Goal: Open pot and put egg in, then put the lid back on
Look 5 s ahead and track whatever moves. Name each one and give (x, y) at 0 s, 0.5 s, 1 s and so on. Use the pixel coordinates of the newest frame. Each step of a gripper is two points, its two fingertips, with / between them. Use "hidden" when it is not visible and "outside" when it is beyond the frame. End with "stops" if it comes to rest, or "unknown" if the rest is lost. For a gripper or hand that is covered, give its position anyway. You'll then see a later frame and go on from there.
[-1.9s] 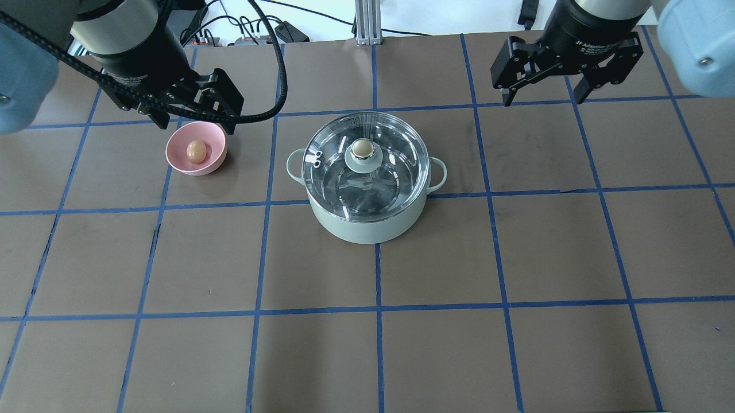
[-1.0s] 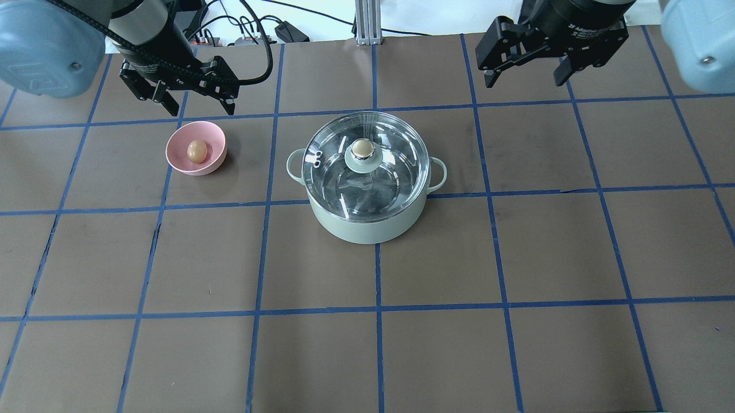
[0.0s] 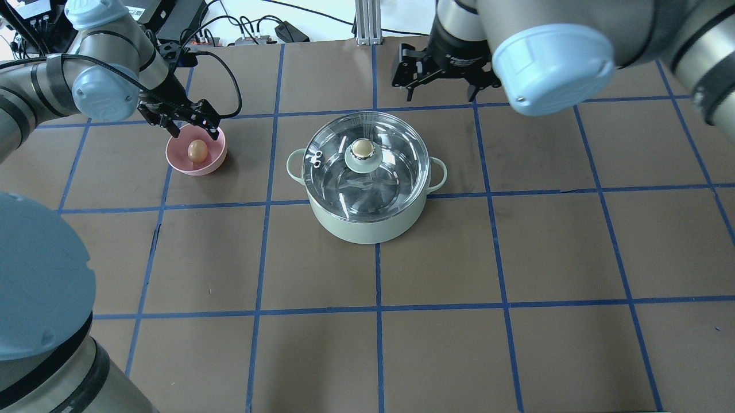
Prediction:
glass pot lid with knob: (366, 165) (366, 165) (366, 165) (366, 165) (366, 165) (366, 163) (398, 142) (486, 125) (572, 115) (581, 115) (582, 117)
robot's left gripper: (180, 135)/(216, 137) (182, 142)/(216, 146) (180, 150)/(215, 154) (185, 160)/(218, 162) (192, 162)/(215, 164) (200, 162)/(207, 162) (192, 152)/(209, 154) (187, 144)/(216, 147) (194, 146)/(220, 148) (197, 151)/(219, 153) (198, 152)/(216, 153)
robot's right gripper: (408, 97)/(464, 99) (355, 124)/(405, 129) (338, 136)/(385, 144) (338, 140)/(384, 147) (345, 148)/(380, 153) (349, 145)/(374, 148) (368, 125)/(395, 126) (481, 87)/(513, 87) (551, 92)/(586, 88) (560, 92)/(596, 88) (560, 93)/(596, 89)

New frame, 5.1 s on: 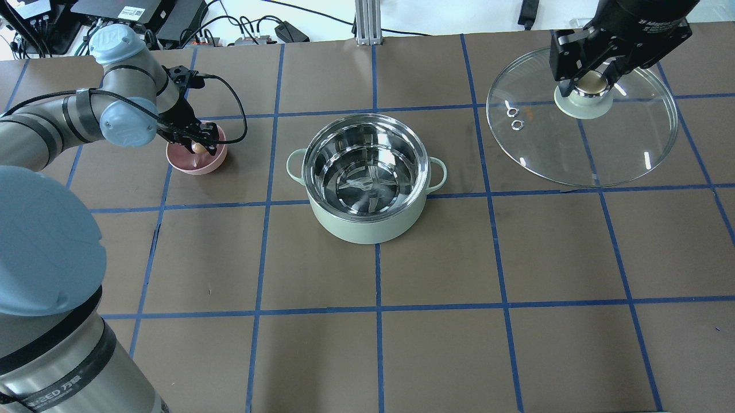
brown egg: (200, 147) (191, 138) (256, 120) (326, 139) (358, 163) (364, 173) stops
glass pot lid with knob: (582, 117) (582, 117) (582, 117) (583, 117) (584, 117) (584, 117) (582, 117) (580, 115) (536, 113) (439, 128) (377, 152)
robot's left gripper: (197, 151)/(214, 152) (188, 142)/(207, 142) (253, 128)/(275, 127) (326, 146)/(348, 144) (353, 169)/(375, 169) (356, 180)/(377, 179) (347, 169)/(388, 167) (322, 149)/(372, 147) (238, 116)/(298, 108) (194, 106)/(260, 101) (159, 77)/(223, 76)
robot's right gripper: (561, 93)/(596, 89) (561, 93)/(596, 88) (561, 93)/(596, 88) (561, 93)/(597, 88) (562, 93)/(598, 88) (563, 94)/(598, 89) (561, 94)/(597, 90) (560, 94)/(595, 89) (533, 87)/(567, 86) (420, 100)/(450, 102) (359, 128)/(385, 130)

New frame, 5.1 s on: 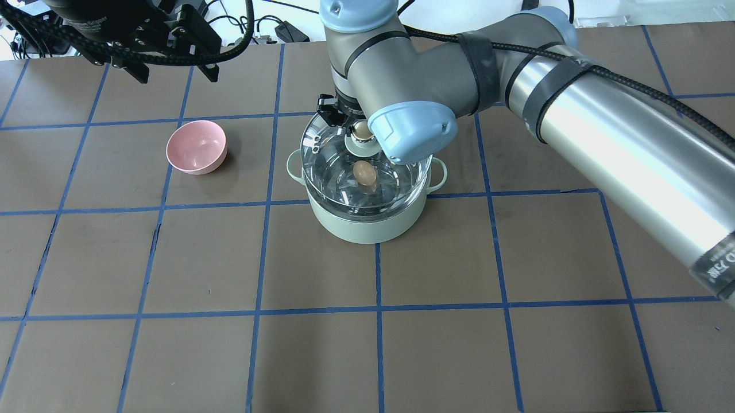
robot's left gripper: (151, 78)/(215, 76) (156, 99)/(219, 99) (160, 109)/(222, 110) (168, 118)/(227, 119) stops
robot's right gripper: (351, 131)/(377, 134) (343, 136)/(368, 138) (344, 137)/(369, 139) (349, 137)/(374, 140) (350, 141)/(375, 144) stops

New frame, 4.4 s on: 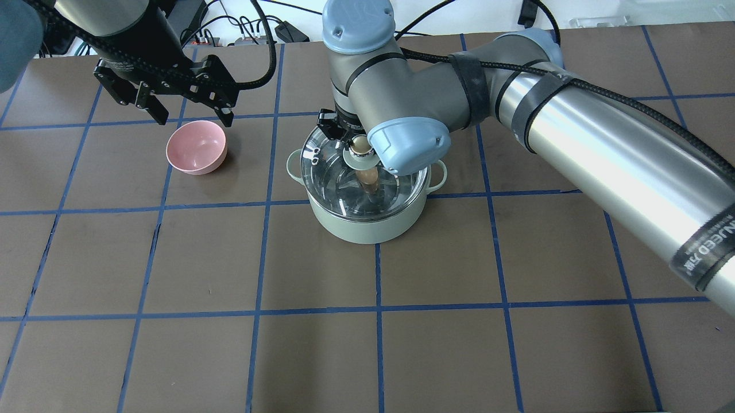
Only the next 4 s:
robot's right gripper: (348, 145)/(373, 149) (347, 145)/(375, 149) (359, 128)/(391, 131) (439, 109)/(478, 106) (482, 106)/(543, 98) (491, 95)/(552, 88) (506, 92)/(570, 83) (511, 101)/(576, 93) (516, 106)/(581, 99)

